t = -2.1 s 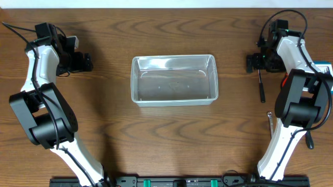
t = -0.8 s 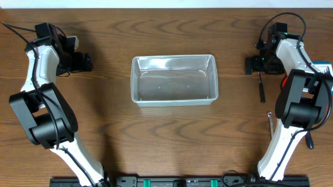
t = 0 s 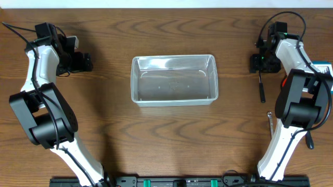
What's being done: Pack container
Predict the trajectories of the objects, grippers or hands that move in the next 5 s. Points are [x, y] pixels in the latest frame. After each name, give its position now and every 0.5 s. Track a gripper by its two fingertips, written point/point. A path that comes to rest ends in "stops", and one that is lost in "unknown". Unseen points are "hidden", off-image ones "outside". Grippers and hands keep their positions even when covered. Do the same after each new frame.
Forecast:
small hammer with black handle: [260, 81] [260, 81] [262, 74] [253, 58] [217, 63] [193, 69] [185, 65] [181, 66] [180, 71] [178, 77] [179, 84]
robot's right gripper: [252, 71]/[264, 71] [257, 71]/[260, 71] [260, 72]/[260, 72] [254, 41]/[255, 41] [197, 57]/[197, 57] [177, 68]/[177, 67] [171, 60]/[171, 60] [166, 62]/[166, 62] [167, 71]/[167, 70] [165, 78]/[165, 77] [167, 84]/[167, 84]

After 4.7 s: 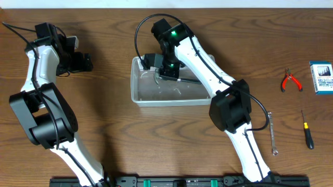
small hammer with black handle: [177, 79] [180, 87] stops
robot's right gripper: [165, 79]/[165, 78] [168, 88]/[168, 87] [167, 88]/[167, 84] [159, 85]/[164, 65] [171, 69]/[185, 41] [208, 70]/[237, 46] [230, 80]/[265, 62] [223, 82]/[259, 77] [251, 89]/[289, 87] [261, 85]/[300, 83] [287, 80]/[325, 83]

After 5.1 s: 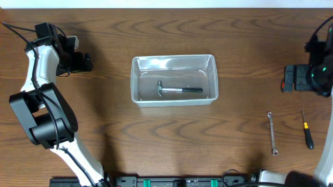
robot's right gripper: [283, 81]/[319, 82] [278, 70]/[306, 69] [270, 75]/[295, 82] [278, 72]/[303, 81] [282, 71]/[307, 80] [277, 74]/[301, 81] [276, 74]/[299, 82] [273, 74]/[296, 82] [270, 78]/[292, 86] [270, 76]/[293, 84] [271, 76]/[292, 83]

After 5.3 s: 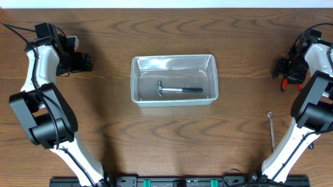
red-handled pliers: [291, 81] [290, 80] [289, 80] [288, 80] [285, 70] [256, 45] [204, 47] [185, 65] [185, 80] [183, 84] [182, 88]
robot's right gripper: [274, 77]/[289, 82] [277, 77]/[286, 81] [279, 78]/[284, 81] [281, 79]/[282, 80] [276, 77]/[278, 77] [248, 40]/[249, 39] [194, 53]/[195, 52] [181, 71]/[182, 70] [184, 84]/[185, 84] [182, 88]/[183, 87] [180, 94]/[185, 87]

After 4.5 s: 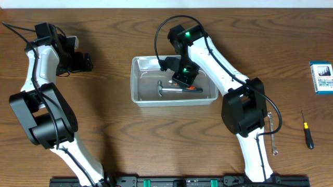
robot's right gripper: [182, 88]/[183, 87] [180, 94]/[185, 87] [178, 96]/[190, 79] [194, 51]/[216, 33] [262, 31]/[298, 22] [299, 32]/outside [310, 46]/outside [321, 50]/outside outside [330, 68]/outside [324, 69]/outside

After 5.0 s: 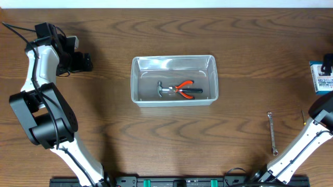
robot's right gripper: [324, 69]/outside [317, 71]/outside [317, 71]/outside [313, 78]/outside [314, 78]/outside [315, 76]/outside [316, 76]/outside [314, 76]/outside [312, 80]/outside [312, 80]/outside [315, 77]/outside

